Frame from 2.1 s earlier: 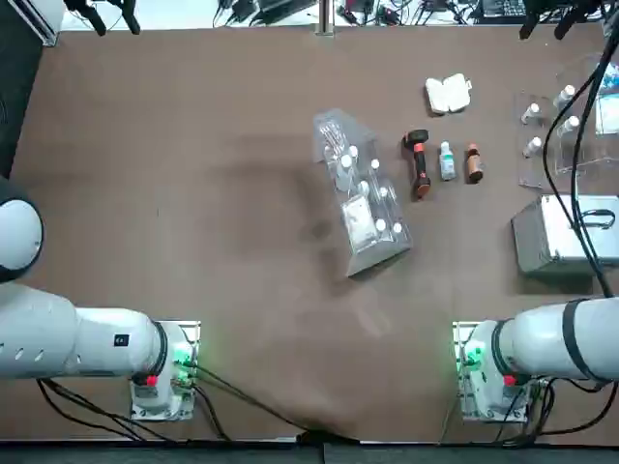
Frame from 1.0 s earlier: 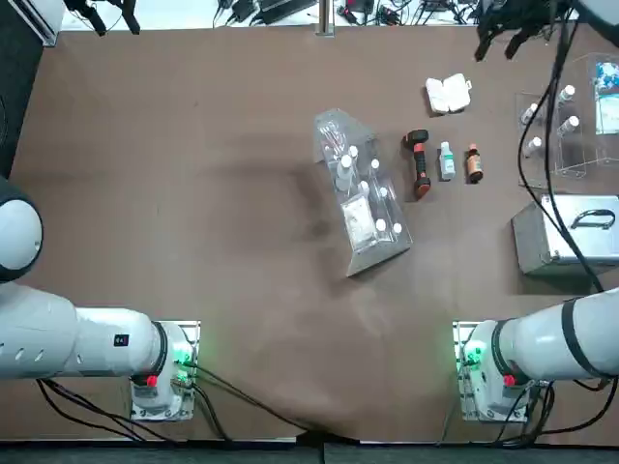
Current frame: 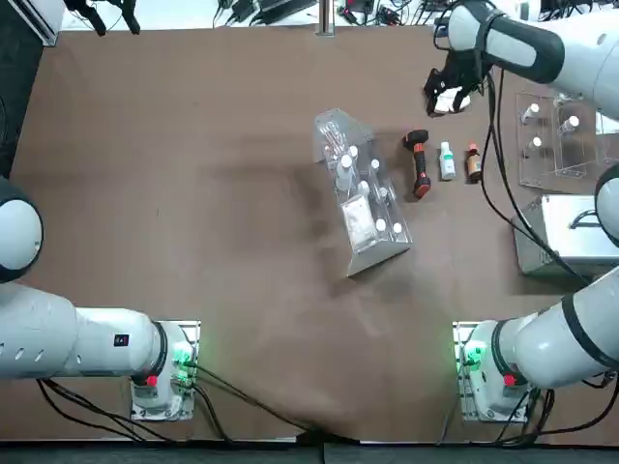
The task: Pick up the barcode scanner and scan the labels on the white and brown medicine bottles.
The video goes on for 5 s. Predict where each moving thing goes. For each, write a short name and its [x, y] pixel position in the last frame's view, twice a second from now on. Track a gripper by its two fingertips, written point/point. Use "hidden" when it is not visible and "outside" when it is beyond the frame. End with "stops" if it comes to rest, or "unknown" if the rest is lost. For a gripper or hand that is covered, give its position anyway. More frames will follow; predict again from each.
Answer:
black and orange barcode scanner: [419, 161] [419, 161] [419, 161] [419, 161] [419, 161] [419, 161] [419, 161] [418, 161] [421, 155] [434, 145] [455, 146]
right gripper: [429, 113]/[456, 110] [419, 134]/[443, 132] [412, 147]/[437, 145] [412, 154]/[437, 153] [411, 158]/[435, 158] [411, 160]/[434, 161] [411, 163]/[432, 163] [411, 163]/[429, 163] [414, 158]/[429, 158] [426, 148]/[442, 149] [446, 151]/[463, 152]

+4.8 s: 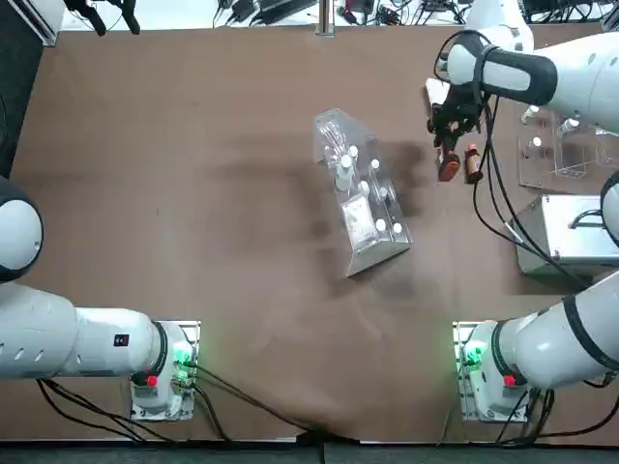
black and orange barcode scanner: [445, 141] [465, 151] [467, 162] [467, 165] [467, 161] [488, 153] [506, 156] [505, 161] [506, 163] [507, 157] [502, 141]
right gripper: [436, 146]/[453, 147] [456, 157]/[473, 158] [458, 169]/[475, 169] [458, 171]/[475, 171] [458, 167]/[475, 168] [479, 159]/[496, 160] [495, 162]/[513, 164] [495, 169]/[513, 170] [497, 171]/[514, 172] [497, 165]/[515, 166] [492, 150]/[510, 151]

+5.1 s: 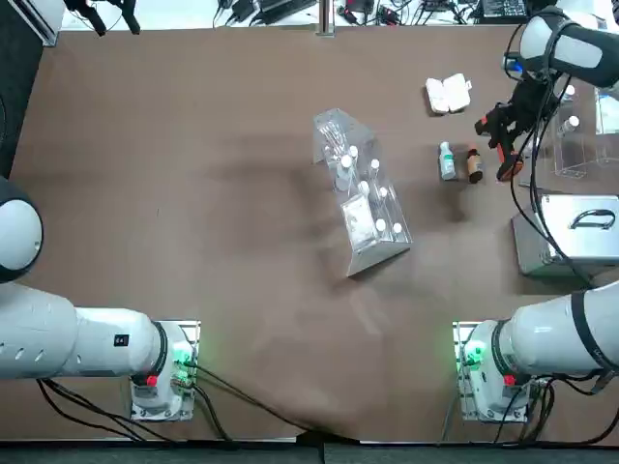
black and orange barcode scanner: [501, 138] [483, 122] [460, 112] [437, 111] [426, 113] [421, 120] [417, 131] [417, 143] [418, 150] [419, 156] [419, 157]
right gripper: [491, 147]/[509, 148] [473, 130]/[490, 131] [449, 119]/[467, 121] [428, 116]/[445, 118] [417, 117]/[434, 118] [412, 123]/[428, 124] [409, 133]/[424, 134] [410, 143]/[426, 144] [411, 151]/[427, 151] [412, 157]/[428, 157] [431, 131]/[451, 130]

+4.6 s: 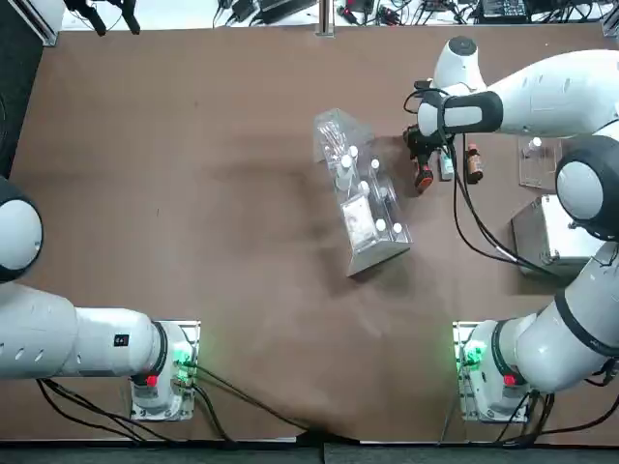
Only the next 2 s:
right gripper: [412, 159]/[428, 158] [435, 126]/[456, 125] [458, 93]/[483, 92] [482, 62]/[511, 60] [511, 38]/[542, 32]

